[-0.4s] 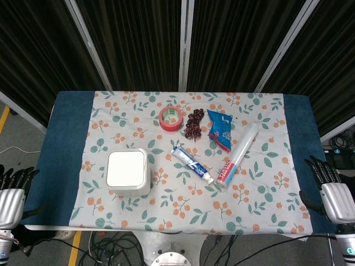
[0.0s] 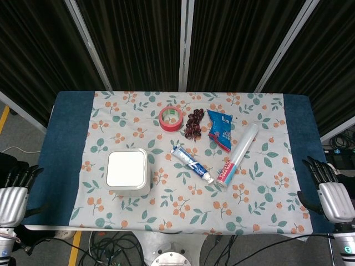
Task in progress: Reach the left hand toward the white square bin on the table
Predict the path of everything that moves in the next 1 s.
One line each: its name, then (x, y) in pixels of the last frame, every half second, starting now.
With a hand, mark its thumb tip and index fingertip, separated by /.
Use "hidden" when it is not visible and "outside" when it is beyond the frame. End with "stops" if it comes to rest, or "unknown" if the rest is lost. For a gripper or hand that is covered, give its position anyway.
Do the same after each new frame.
left hand: (48, 206)/(44, 169) (90, 202)/(101, 170) (103, 205)/(119, 177)

